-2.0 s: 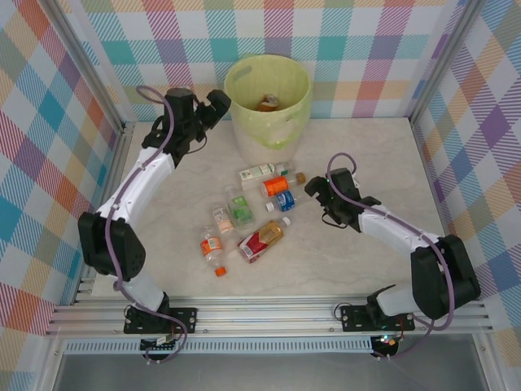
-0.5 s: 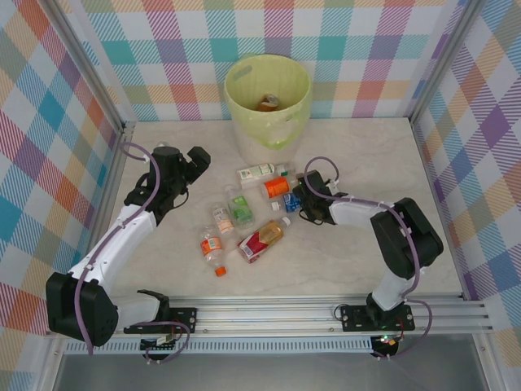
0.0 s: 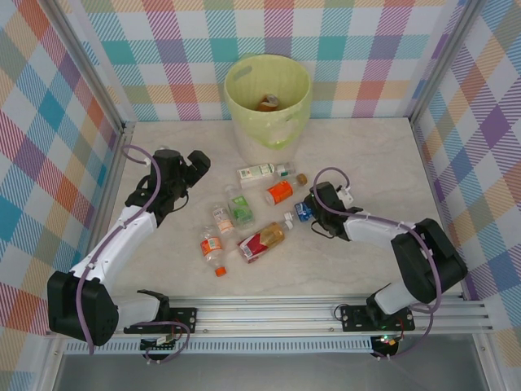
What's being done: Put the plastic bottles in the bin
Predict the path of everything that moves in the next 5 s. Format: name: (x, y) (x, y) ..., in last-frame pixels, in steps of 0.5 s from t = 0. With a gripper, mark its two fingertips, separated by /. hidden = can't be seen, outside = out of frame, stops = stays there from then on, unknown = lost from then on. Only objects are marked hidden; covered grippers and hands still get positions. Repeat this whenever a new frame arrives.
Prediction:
clear bottle with blue label: (306, 209) (313, 219) (315, 217) (308, 169) (301, 121) (294, 94) (286, 98) (281, 100) stops
orange-label bottle with gold cap: (285, 190) (288, 193) (294, 198) (298, 200) (302, 203) stops
robot's left gripper: (182, 179)/(201, 159) (180, 182)/(199, 161) (181, 184)/(200, 163) (178, 187)/(197, 166) (176, 189)/(194, 168) (174, 198)/(192, 176) (172, 209)/(191, 188) (166, 222)/(186, 201) (175, 234)/(199, 216) (186, 250)/(211, 236) (196, 256)/(217, 243)
robot's right gripper: (312, 199)/(323, 212) (314, 207)/(331, 219) (307, 210)/(328, 227) (316, 209)/(329, 218) (294, 152)/(309, 155) (281, 76)/(298, 75) (285, 67)/(301, 65) (278, 74)/(305, 69) (292, 80)/(322, 78) (302, 150)/(327, 151) (305, 152)/(330, 155)

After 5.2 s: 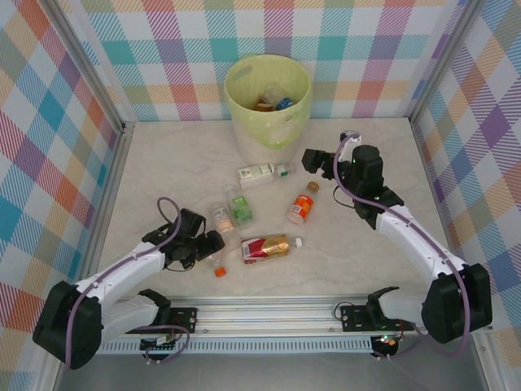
clear bottle with orange cap: (212, 251) (202, 257) (201, 240) (206, 208) (217, 156) (228, 104) (238, 67) (252, 64) (263, 95) (266, 108) hidden
robot's left gripper: (198, 257)/(219, 245) (198, 259)/(213, 252) (199, 246)/(212, 241) (202, 205)/(214, 200) (216, 158)/(227, 153) (223, 105)/(235, 101) (232, 64)/(245, 61) (244, 56)/(257, 53) (246, 63)/(272, 58) (217, 64)/(241, 56) (214, 96)/(236, 85)
robot's right gripper: (306, 151)/(331, 154) (309, 149)/(333, 151) (313, 147)/(337, 150) (309, 154)/(330, 159) (308, 161)/(330, 165) (311, 167)/(334, 167) (312, 169)/(336, 169) (316, 169)/(340, 169) (316, 170)/(341, 172) (319, 176)/(344, 182) (312, 197)/(335, 208)

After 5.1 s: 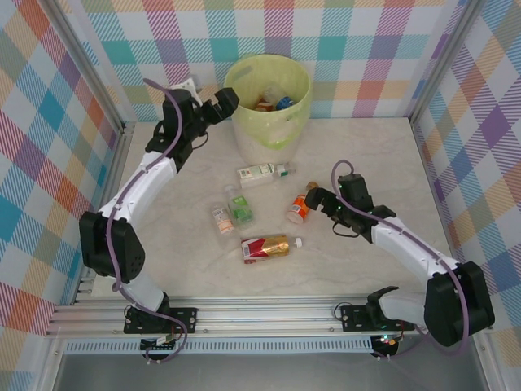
orange-label bottle with gold cap: (302, 204) (302, 204) (297, 201) (298, 199) (298, 197) (302, 184) (305, 141) (295, 96) (276, 80) (256, 98) (245, 95)
robot's left gripper: (212, 105)/(234, 93) (191, 143)/(210, 126) (170, 171)/(189, 153) (168, 183)/(187, 164) (168, 184)/(187, 165) (171, 188)/(189, 168) (174, 197)/(194, 179) (182, 202)/(202, 185) (188, 206)/(207, 190) (189, 209)/(208, 193) (191, 215)/(210, 198)
robot's right gripper: (309, 199)/(332, 210) (298, 211)/(321, 225) (286, 205)/(311, 217) (284, 199)/(307, 209) (288, 206)/(303, 208) (295, 195)/(311, 196) (297, 165)/(314, 165) (282, 94)/(298, 95) (266, 74)/(280, 75) (258, 77)/(281, 81) (263, 80)/(289, 82)

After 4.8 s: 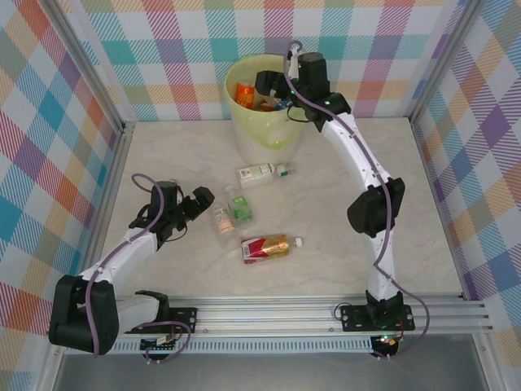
clear bottle with pale peach label: (224, 222) (224, 222) (224, 222) (224, 222) (224, 223) (220, 224) (218, 192) (226, 138) (233, 84) (242, 63) (265, 90)
robot's left gripper: (190, 213)/(209, 196) (194, 218)/(214, 202) (203, 232)/(227, 219) (209, 230)/(229, 220) (213, 229)/(230, 221) (213, 225)/(227, 219) (215, 194)/(229, 189) (223, 129)/(236, 125) (227, 72)/(241, 68) (234, 59)/(249, 56) (238, 63)/(262, 62)
robot's right gripper: (259, 79)/(284, 82) (276, 102)/(302, 101) (301, 158)/(327, 157) (305, 162)/(331, 162) (303, 163)/(329, 163) (302, 162)/(328, 163) (302, 161)/(327, 163) (309, 161)/(334, 167) (319, 165)/(344, 173) (325, 170)/(350, 178) (325, 173)/(350, 182)

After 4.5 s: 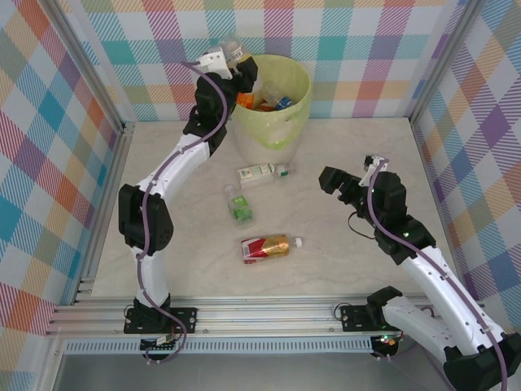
clear bottle with pale peach label: (242, 63) (265, 90) (279, 106) stops
red and gold bottle: (269, 248) (269, 248) (269, 248) (269, 248) (270, 250) (271, 252) (272, 252) (271, 230) (276, 158) (279, 90) (279, 54)
robot's left gripper: (234, 60)/(249, 57) (238, 63)/(262, 62) (229, 76)/(258, 72) (206, 114)/(234, 108) (196, 135)/(222, 125) (179, 148)/(203, 135) (169, 157)/(193, 142) (168, 160)/(192, 145) (169, 180)/(191, 164) (169, 189)/(191, 172) (165, 196)/(187, 178)
robot's right gripper: (325, 170)/(350, 178) (325, 173)/(350, 182) (304, 194)/(329, 189) (273, 249)/(283, 223) (265, 260)/(264, 231) (270, 270)/(261, 244) (269, 266)/(262, 246) (263, 244)/(260, 226) (270, 162)/(277, 144) (270, 76)/(285, 64) (266, 55)/(291, 41)

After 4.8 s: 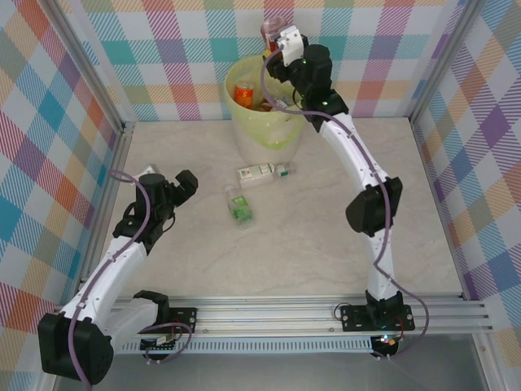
red and gold bottle: (281, 50) (277, 61) (273, 72) (270, 81) stops
clear bottle with white and green label: (265, 173) (265, 173) (265, 173) (265, 173) (265, 173) (265, 173) (269, 176) (276, 181) (284, 177) (291, 166) (294, 116)
robot's left gripper: (166, 194)/(188, 177) (164, 196)/(186, 178) (167, 199)/(188, 181) (172, 200)/(192, 182) (175, 202)/(195, 184) (170, 202)/(190, 184) (170, 205)/(190, 186) (172, 205)/(191, 187) (175, 206)/(194, 187) (177, 206)/(196, 187) (189, 217)/(203, 196)
robot's right gripper: (269, 51)/(289, 40) (265, 70)/(291, 55) (284, 78)/(317, 67) (300, 158)/(327, 164) (290, 170)/(305, 191) (281, 164)/(286, 186) (280, 159)/(280, 172) (291, 168)/(292, 176) (303, 159)/(306, 166) (307, 142)/(312, 148) (308, 89)/(312, 94)

